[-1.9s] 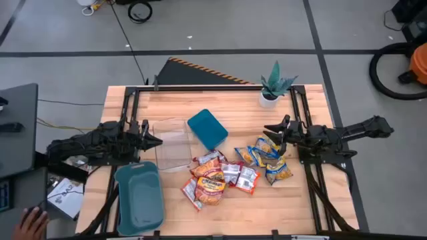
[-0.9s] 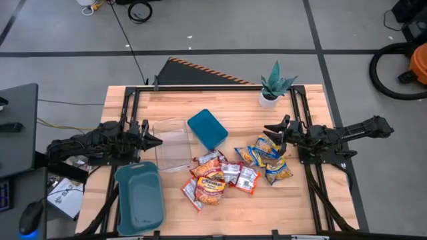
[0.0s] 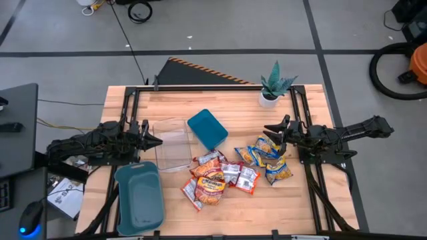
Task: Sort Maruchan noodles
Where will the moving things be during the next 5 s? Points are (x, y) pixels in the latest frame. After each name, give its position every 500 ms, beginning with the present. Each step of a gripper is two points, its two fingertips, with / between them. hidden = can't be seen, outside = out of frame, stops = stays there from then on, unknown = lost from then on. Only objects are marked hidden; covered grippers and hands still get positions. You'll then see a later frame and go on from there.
robot's left gripper: (163, 142)/(162, 143) (160, 137)/(160, 138) (153, 131)/(153, 133) (166, 127)/(166, 128) (183, 138)/(183, 140) (201, 144)/(202, 149) (210, 159)/(211, 169) (208, 162)/(211, 175) (205, 160)/(208, 174) (205, 163)/(207, 172) (205, 164)/(206, 168)
robot's right gripper: (264, 131)/(265, 127) (264, 131)/(265, 127) (266, 127)/(267, 121) (267, 125)/(269, 120) (266, 122)/(267, 117) (260, 123)/(262, 117) stops

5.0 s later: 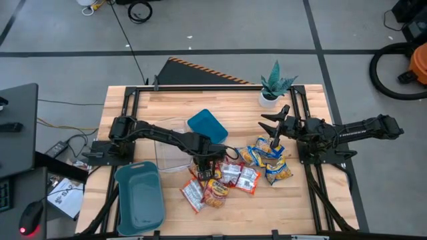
red and yellow Maruchan noodle packet: (206, 171) (206, 170) (209, 165) (214, 148) (210, 131) stops
robot's left gripper: (205, 164)/(206, 168) (206, 161)/(206, 163) (206, 161)/(206, 163) (210, 144)/(211, 145) (209, 122)/(209, 124) (211, 122)/(210, 124) (209, 127)/(207, 128) (216, 123)/(210, 129) (224, 143)/(222, 150) (227, 161)/(226, 168) (229, 167)/(228, 177)
robot's right gripper: (259, 123)/(261, 115) (259, 122)/(261, 115) (259, 122)/(261, 115) (259, 123)/(261, 115) (259, 123)/(261, 115) (259, 123)/(261, 116) (259, 123)/(261, 116) (259, 123)/(261, 116) (259, 122)/(261, 115) (257, 124)/(260, 117) (256, 131)/(257, 124)

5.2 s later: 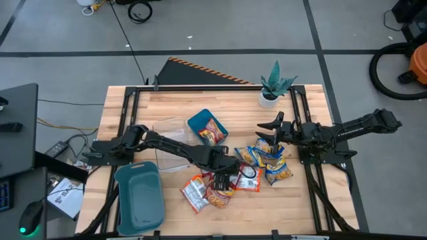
dark red noodle packet with white label: (226, 174) (226, 174) (226, 173) (220, 155) (206, 133) (206, 124) stops
robot's left gripper: (227, 166)/(226, 175) (226, 168)/(225, 173) (227, 167)/(227, 167) (219, 146)/(219, 147) (204, 125)/(204, 125) (205, 117)/(205, 117) (202, 116)/(199, 122) (199, 113)/(196, 118) (205, 115)/(202, 121) (199, 109)/(196, 115) (214, 144)/(214, 151)

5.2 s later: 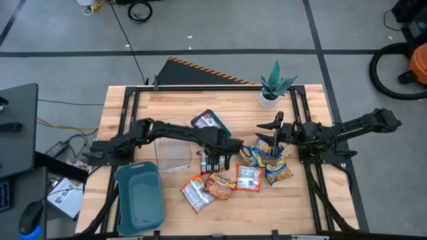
dark red noodle packet with white label: (213, 161) (213, 161) (213, 161) (213, 162) (211, 156) (209, 147) (208, 128) (210, 126) stops
robot's left gripper: (213, 151)/(213, 158) (212, 155)/(213, 162) (212, 158)/(212, 166) (209, 154)/(209, 160) (206, 155)/(206, 156) (207, 147)/(207, 147) (208, 122)/(208, 122) (209, 120)/(208, 121) (213, 116)/(208, 121) (216, 123)/(212, 129) (219, 122)/(215, 129)

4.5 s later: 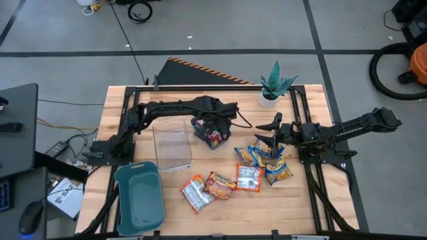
robot's left gripper: (216, 123)/(212, 129) (219, 122)/(215, 129) (219, 171)/(216, 178) (223, 190)/(221, 201) (222, 188)/(219, 201) (219, 187)/(217, 192) (218, 186)/(218, 188) (204, 184)/(203, 196) (192, 193)/(192, 203) (194, 196)/(196, 200) (183, 196)/(184, 201)

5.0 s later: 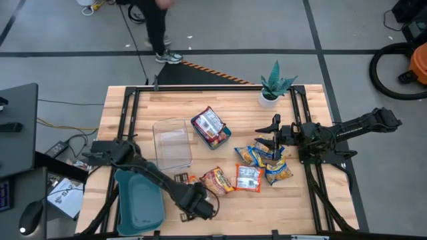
orange noodle packet with white label: (195, 193) (195, 193) (195, 193) (196, 193) (197, 192) (197, 184) (187, 166) (177, 148) (172, 139) (173, 142) (173, 143)
robot's left gripper: (183, 196)/(184, 201) (183, 192)/(182, 200) (180, 191)/(178, 201) (181, 194)/(181, 198) (182, 194)/(182, 195) (185, 187)/(185, 188) (188, 167)/(188, 167) (157, 150)/(158, 150) (164, 147)/(165, 148) (176, 141)/(180, 147) (206, 128)/(209, 136)

